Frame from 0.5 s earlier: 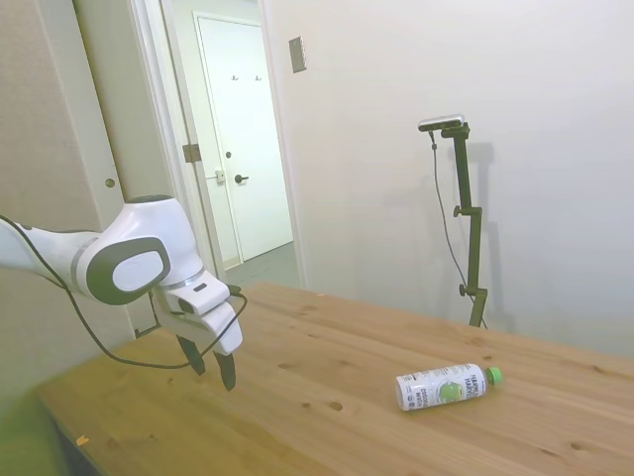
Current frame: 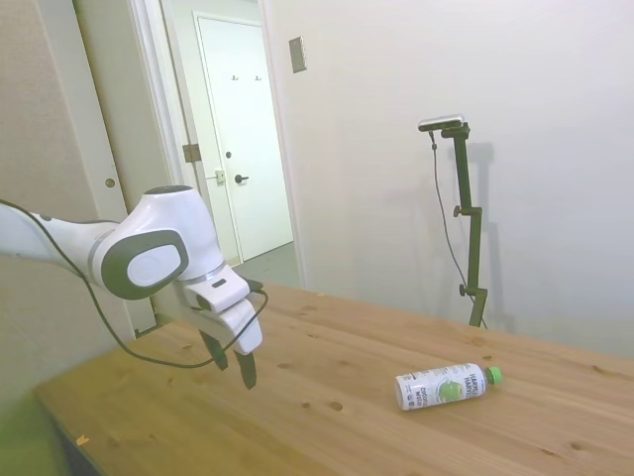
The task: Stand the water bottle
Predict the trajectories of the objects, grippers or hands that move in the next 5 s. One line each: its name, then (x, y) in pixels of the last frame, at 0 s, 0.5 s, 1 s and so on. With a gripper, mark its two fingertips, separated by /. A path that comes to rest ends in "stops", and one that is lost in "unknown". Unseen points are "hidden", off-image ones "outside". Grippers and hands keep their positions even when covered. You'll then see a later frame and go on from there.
white bottle with green cap: (446, 386) (446, 386) (446, 386) (446, 386) (446, 386) (446, 386) (444, 384) (430, 376) (417, 354) (404, 332) (391, 309)
robot gripper: (251, 388)/(223, 369) (333, 379)/(306, 358) (416, 369)/(389, 348) (473, 369)/(446, 346) (491, 381)/(465, 358) (500, 392)/(475, 369) (491, 391)/(480, 379) (479, 371)/(469, 359) (454, 339)/(447, 328) (429, 307)/(425, 297) (404, 275)/(403, 266)

